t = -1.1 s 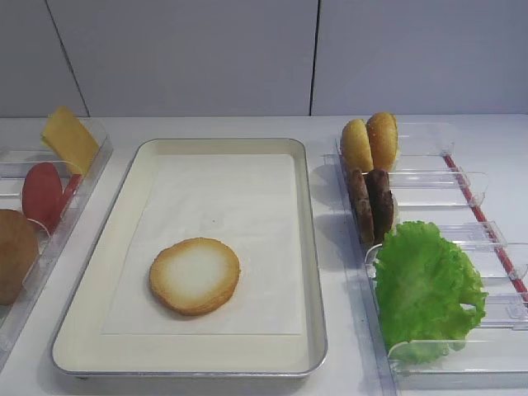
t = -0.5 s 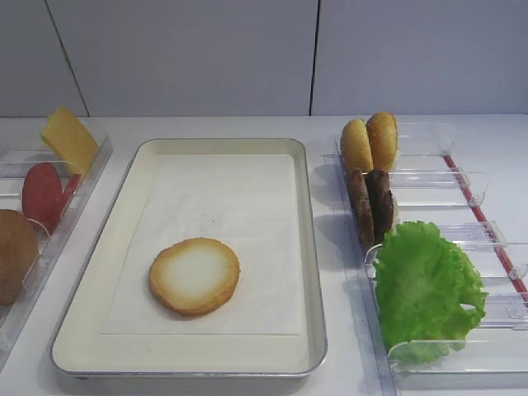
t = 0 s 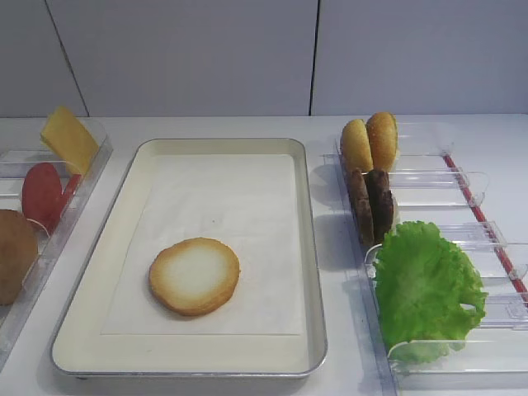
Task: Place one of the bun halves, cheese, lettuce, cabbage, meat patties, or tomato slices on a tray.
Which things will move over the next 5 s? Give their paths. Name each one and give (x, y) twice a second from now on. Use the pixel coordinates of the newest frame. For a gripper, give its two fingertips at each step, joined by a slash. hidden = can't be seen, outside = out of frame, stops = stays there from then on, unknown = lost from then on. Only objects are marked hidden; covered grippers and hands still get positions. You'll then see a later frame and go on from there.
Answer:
green lettuce leaf: (425, 288) (425, 288) (424, 287) (397, 267) (326, 212) (220, 230) (162, 267) (182, 270) (187, 270) (190, 270) (193, 269)
black robot gripper: outside (435, 273)/(499, 291) (421, 276)/(480, 288) (385, 260)/(428, 263) (328, 207)/(342, 203) (227, 222)/(235, 217) (171, 254)/(179, 250) (205, 262)/(211, 257) (214, 255)/(225, 249) (232, 223)/(260, 209) (250, 190)/(295, 170)

